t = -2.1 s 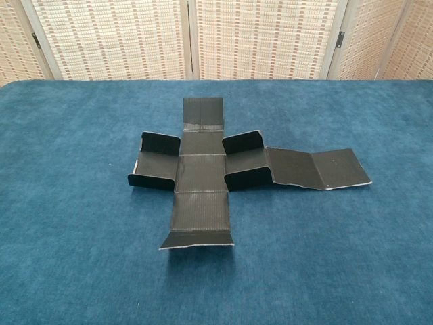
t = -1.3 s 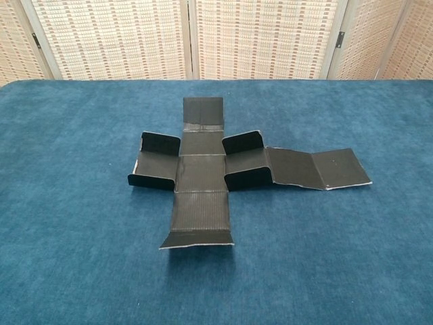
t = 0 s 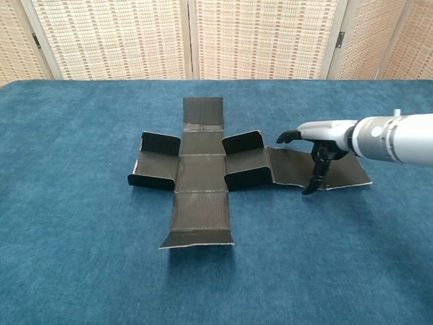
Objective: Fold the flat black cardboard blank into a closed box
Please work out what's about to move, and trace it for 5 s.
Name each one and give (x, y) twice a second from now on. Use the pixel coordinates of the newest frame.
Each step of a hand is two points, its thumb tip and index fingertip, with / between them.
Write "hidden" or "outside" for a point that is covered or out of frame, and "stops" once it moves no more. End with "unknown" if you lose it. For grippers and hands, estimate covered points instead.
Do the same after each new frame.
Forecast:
black cardboard box: (227, 172) (227, 172) (226, 173) (216, 180) (206, 188) (198, 192) (197, 190) (198, 187) (197, 183) (193, 182) (188, 184)
left robot hand: outside outside outside outside (48, 154)/(67, 104) (90, 177)/(109, 117) (115, 189)/(139, 121) (138, 194)/(165, 122) (151, 202)/(173, 135) (158, 211)/(169, 151) (159, 214)/(164, 158)
right robot hand: (304, 193)/(277, 142) (288, 193)/(267, 146) (292, 191)/(274, 148) (283, 187)/(262, 140) (279, 185)/(251, 134) (275, 187)/(246, 135) (270, 183)/(240, 133) (263, 168)/(220, 126) (251, 151)/(193, 121) (235, 146)/(171, 124) (231, 145)/(165, 113)

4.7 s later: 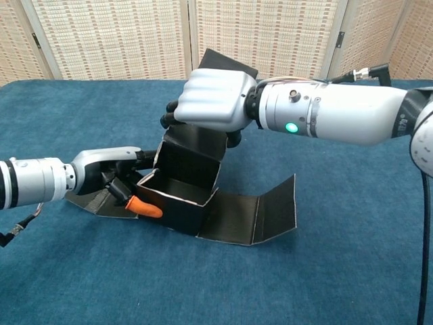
black cardboard box: (190, 183) (187, 185) (177, 173) (143, 125) (123, 81) (129, 83) (145, 103) (156, 127) (161, 152) (165, 180) (167, 188)
left robot hand: (161, 214)/(166, 156) (158, 214)/(162, 160) (148, 197)/(150, 151) (120, 140)/(120, 125) (102, 90)/(105, 96) (110, 96)/(113, 92) (122, 124)/(125, 98) (132, 153)/(136, 111) (141, 184)/(147, 131) (145, 212)/(154, 158) (145, 223)/(157, 164)
right robot hand: (228, 146)/(164, 127) (233, 145)/(166, 103) (266, 131)/(208, 60) (324, 98)/(311, 15) (287, 83)/(279, 0) (230, 67)/(210, 0) (208, 73)/(174, 0) (202, 108)/(148, 17) (199, 150)/(136, 73) (204, 191)/(159, 154) (203, 202)/(169, 177)

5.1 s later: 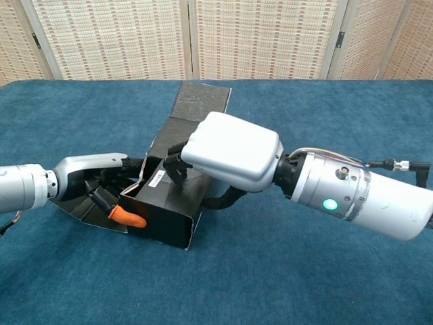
black cardboard box: (167, 188) (169, 190) (170, 191) (171, 191) (173, 190) (176, 192) (176, 189) (185, 181) (187, 179) (187, 179) (186, 175)
left robot hand: (145, 224)/(158, 165) (146, 226)/(160, 165) (149, 227)/(163, 165) (153, 227)/(167, 166) (156, 227)/(167, 168) (157, 227)/(168, 168) (156, 224)/(167, 167) (156, 216)/(163, 162) (151, 208)/(168, 146) (122, 185)/(139, 116) (104, 181)/(122, 112)
right robot hand: (202, 203)/(170, 179) (201, 205)/(170, 183) (200, 205)/(168, 184) (201, 205)/(168, 184) (212, 206)/(179, 186) (218, 216)/(187, 194) (218, 211)/(185, 192) (227, 202)/(193, 181) (243, 196)/(179, 133) (282, 219)/(251, 141) (230, 204)/(222, 148)

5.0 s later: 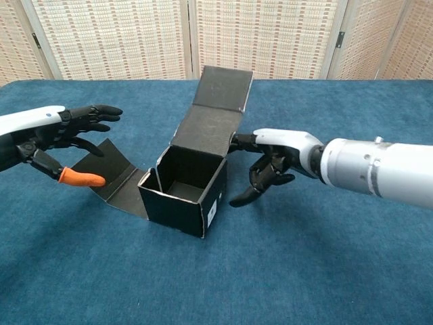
black cardboard box: (186, 175) (177, 173) (177, 173) (175, 172) (170, 155) (172, 103) (174, 90) (172, 115) (166, 140) (169, 149) (178, 162)
left robot hand: (104, 181)/(122, 112) (97, 181)/(115, 112) (99, 182)/(118, 112) (94, 179)/(113, 111) (86, 187)/(107, 125) (82, 214)/(103, 179) (107, 188)/(124, 163) (114, 131)/(129, 104) (111, 110)/(133, 81) (127, 127)/(152, 105) (141, 149)/(164, 145)
right robot hand: (230, 204)/(222, 148) (223, 184)/(216, 139) (217, 205)/(219, 148) (197, 211)/(211, 154) (180, 194)/(202, 142) (181, 134)/(204, 101) (191, 118)/(212, 94) (195, 145)/(214, 113) (188, 174)/(206, 131) (188, 188)/(203, 137) (194, 203)/(206, 148)

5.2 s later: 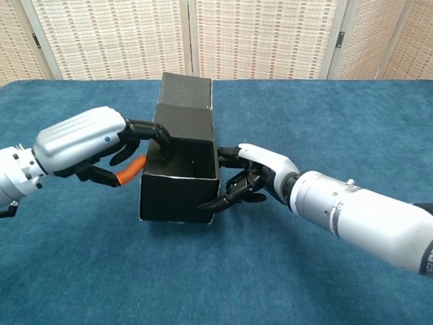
black cardboard box: (181, 167) (182, 177) (179, 171) (179, 163) (184, 157) (181, 163) (181, 165) (183, 164) (186, 163) (185, 159) (179, 149)
left robot hand: (146, 157)/(168, 160) (145, 172)/(168, 175) (140, 166)/(162, 170) (135, 168)/(163, 147) (130, 181)/(163, 111) (113, 173)/(135, 107) (118, 189)/(136, 137) (143, 191)/(153, 141) (163, 196)/(166, 144) (164, 195)/(166, 146) (155, 192)/(159, 138)
right robot hand: (198, 208)/(208, 152) (199, 219)/(208, 162) (196, 214)/(206, 157) (197, 205)/(208, 149) (200, 201)/(212, 145) (197, 213)/(209, 151) (214, 209)/(220, 143) (241, 152)/(248, 85) (257, 125)/(266, 61) (255, 136)/(266, 82) (224, 136)/(236, 96)

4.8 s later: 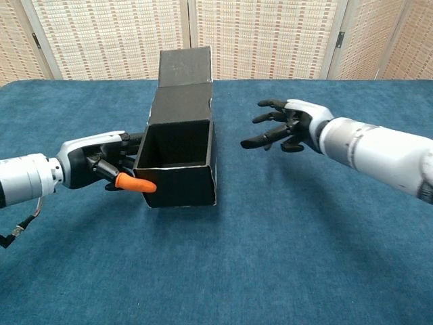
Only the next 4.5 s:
black cardboard box: (179, 149) (179, 149) (166, 184) (166, 185) (167, 185) (169, 178) (172, 175) (173, 173) stops
left robot hand: (156, 188)/(158, 137) (153, 199)/(159, 140) (147, 204)/(153, 150) (144, 208)/(149, 151) (132, 210)/(142, 148) (106, 184)/(128, 121) (96, 173)/(118, 104) outside outside outside
right robot hand: (242, 144)/(258, 104) (188, 120)/(193, 81) (153, 134)/(164, 83) (168, 167)/(156, 99) (178, 188)/(153, 118) (182, 190)/(162, 153) (179, 161)/(180, 156) (286, 119)/(271, 94) (350, 93)/(325, 57) outside

